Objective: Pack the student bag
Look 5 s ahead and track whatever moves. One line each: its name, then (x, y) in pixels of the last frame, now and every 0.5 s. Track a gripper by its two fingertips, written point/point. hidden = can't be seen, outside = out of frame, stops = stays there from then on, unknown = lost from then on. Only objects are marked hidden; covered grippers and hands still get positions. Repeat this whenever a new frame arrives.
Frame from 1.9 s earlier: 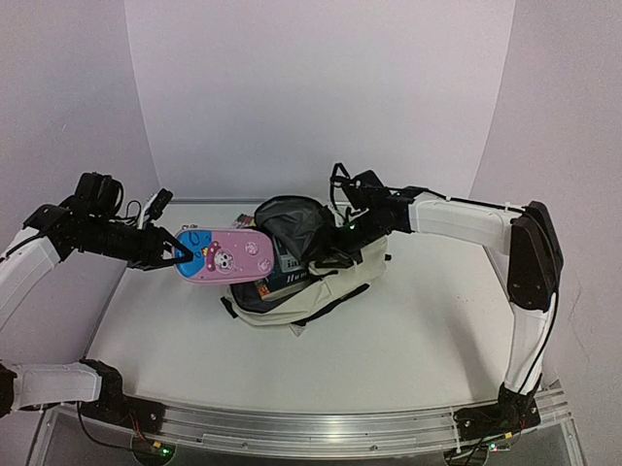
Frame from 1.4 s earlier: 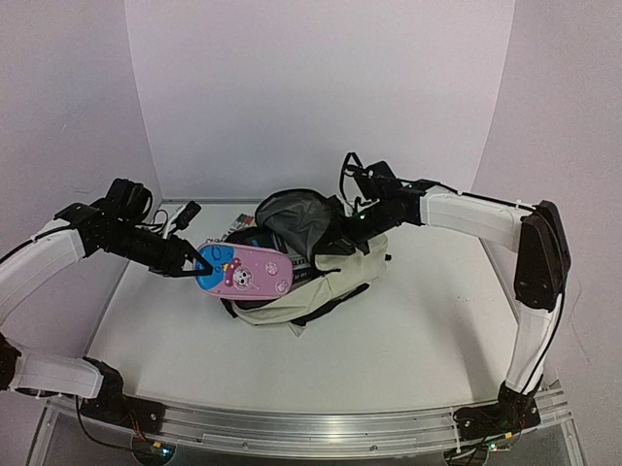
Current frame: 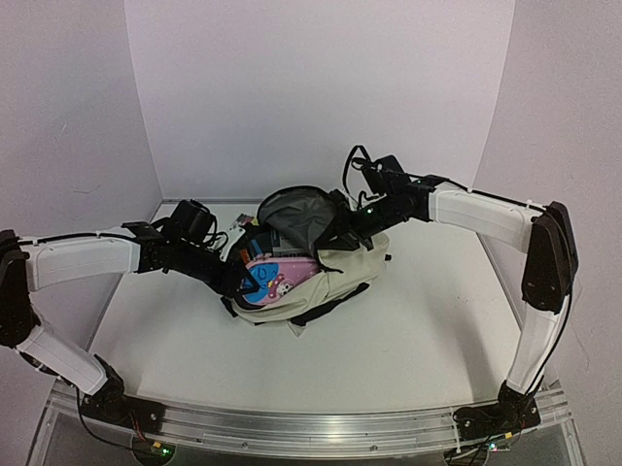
pink and blue pencil case: (281, 280) (293, 278) (310, 270) (330, 266) (367, 274) (364, 285) (358, 296) (359, 299) (360, 301) hidden hidden
cream backpack: (306, 261) (306, 261) (307, 261) (312, 260) (331, 274) (331, 279) (329, 283) (328, 283) (328, 283) (327, 282) (321, 279)
robot's left gripper: (246, 280)/(258, 288) (257, 291)/(262, 294) (296, 281)/(301, 284) (272, 240)/(299, 248) (227, 249)/(257, 235) (231, 250)/(259, 236) (263, 222)/(287, 208) (279, 232)/(294, 219) (258, 236)/(276, 222) (258, 260)/(282, 252) (255, 306)/(276, 303)
robot's right gripper: (317, 246)/(317, 246) (317, 247)/(317, 247) (318, 246)/(318, 246) (366, 242)/(367, 242) (379, 242)/(379, 242) (402, 309)/(405, 292) (371, 241)/(390, 222) (348, 253)/(354, 252) (339, 322)/(341, 306) (388, 251)/(402, 242) (406, 288)/(420, 281)

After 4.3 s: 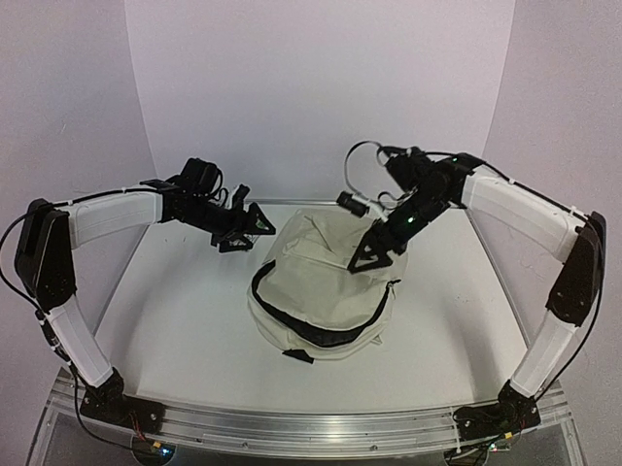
cream backpack: (328, 283) (323, 280) (318, 277) (315, 276) stops
robot's left gripper: (253, 246)/(275, 232) (261, 288)/(285, 285) (245, 287)/(263, 282) (277, 240)/(305, 242) (368, 256)/(385, 267) (361, 279)/(375, 292) (360, 290)/(370, 301) (355, 284)/(365, 300) (357, 281)/(358, 283) (352, 277)/(352, 277) (324, 299)/(324, 299)
robot's right gripper: (351, 269)/(360, 256) (404, 278)/(418, 267) (405, 277)/(418, 273) (397, 262)/(409, 262) (400, 262)/(413, 271) (394, 264)/(408, 275) (382, 269)/(396, 280) (378, 271)/(392, 282) (378, 273)/(391, 282) (381, 275)/(388, 279) (384, 276)/(384, 276)

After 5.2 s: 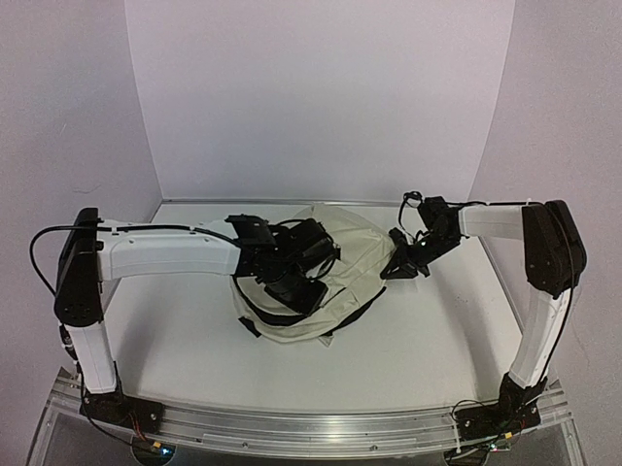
cream backpack: (312, 273) (320, 271) (328, 269) (330, 268) (330, 268) (331, 267) (338, 265) (349, 264) (354, 264) stops
robot's left gripper: (310, 305)/(310, 305) (300, 306)/(300, 306) (328, 291)/(328, 291) (322, 293)/(322, 293) (331, 300)/(331, 300) (334, 304)/(334, 304) (283, 283)/(283, 283) (288, 281)/(288, 281) (309, 278)/(309, 278) (304, 283)/(323, 279) (321, 290)/(321, 290)
robot's right gripper: (385, 276)/(385, 276) (400, 254)/(401, 254) (395, 247)/(411, 259) (362, 291)/(377, 302) (340, 295)/(358, 309) (344, 297)/(345, 298) (367, 295)/(367, 295) (406, 284)/(407, 284) (384, 263)/(396, 246) (355, 295)/(364, 272) (351, 298)/(360, 275)

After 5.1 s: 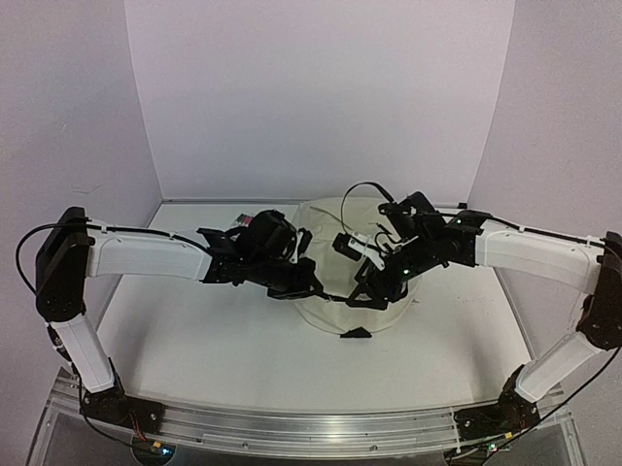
cream backpack: (354, 264) (353, 264) (353, 265) (355, 270) (357, 275) (357, 276) (357, 276) (357, 276) (359, 277) (355, 281) (346, 289)
robot's left gripper: (321, 290)/(321, 290) (316, 287)/(317, 287) (306, 281)/(306, 281) (302, 281)/(303, 281) (312, 278)/(312, 278) (309, 279)/(310, 279) (309, 279)/(309, 279) (308, 278)/(308, 278) (300, 273)/(300, 273) (297, 267)/(297, 266) (266, 251)/(283, 242)
robot's right gripper: (348, 303)/(356, 280) (343, 305)/(345, 297) (356, 295)/(356, 295) (391, 316)/(393, 300) (340, 312)/(346, 290) (329, 300)/(329, 300) (331, 304)/(340, 282) (325, 303)/(326, 301) (341, 308)/(341, 308) (348, 315)/(349, 315) (275, 306)/(285, 278)

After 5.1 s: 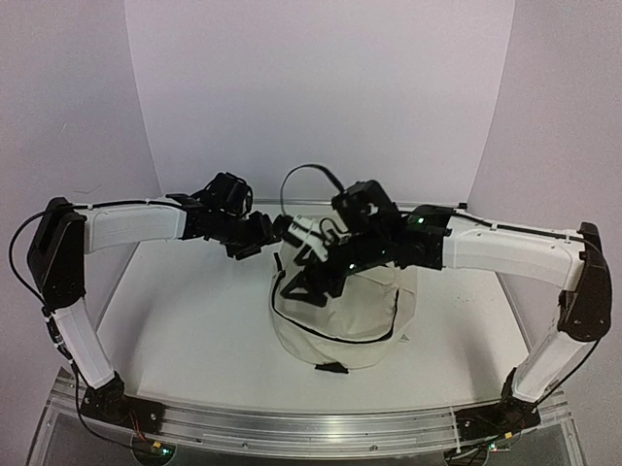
cream backpack: (345, 290) (345, 290) (343, 294) (336, 298) (331, 298) (334, 300) (336, 302) stops
robot's left gripper: (261, 250)/(280, 240) (255, 306)/(288, 292) (279, 314)/(284, 312) (293, 259)/(295, 258) (290, 230)/(310, 222) (238, 280)/(260, 266) (267, 292)/(281, 284) (270, 278)/(286, 268) (266, 283)/(283, 270) stops
robot's right gripper: (284, 291)/(298, 262) (344, 214)/(369, 206) (358, 233)/(376, 231) (390, 290)/(405, 286) (376, 288)/(392, 279) (373, 254)/(390, 250) (380, 300)/(393, 291) (364, 264)/(378, 249) (319, 286)/(331, 272) (307, 291)/(314, 282) (311, 298)/(312, 296)

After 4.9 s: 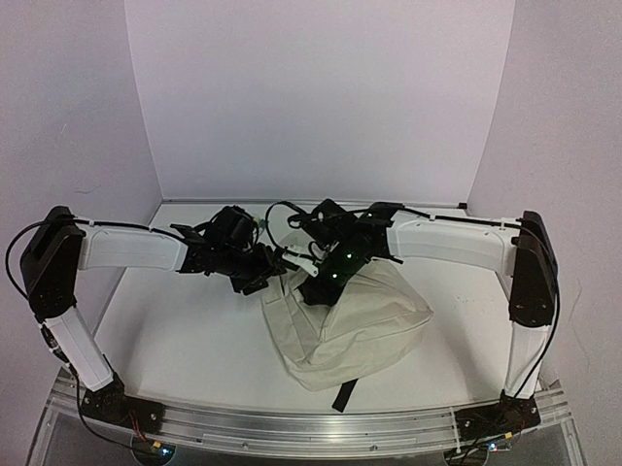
cream backpack: (340, 305) (340, 305) (340, 305) (340, 305) (340, 305) (340, 305) (340, 305) (340, 305) (342, 305) (340, 307) (353, 303)
robot's left gripper: (267, 283)/(285, 271) (276, 290)/(283, 285) (276, 293)/(276, 292) (273, 293)/(276, 291) (272, 293)/(276, 290) (272, 293)/(274, 291) (269, 292)/(269, 292) (269, 272)/(286, 261) (300, 277)/(305, 273) (289, 278)/(289, 277) (308, 285)/(309, 285)
robot's right gripper: (308, 301)/(312, 295) (318, 284)/(318, 284) (361, 247)/(361, 246) (323, 280)/(331, 270) (314, 288)/(323, 279) (317, 279)/(317, 279) (329, 274)/(329, 274) (331, 271)/(331, 271) (331, 268)/(331, 268) (372, 256)/(372, 256) (390, 236)/(390, 236)

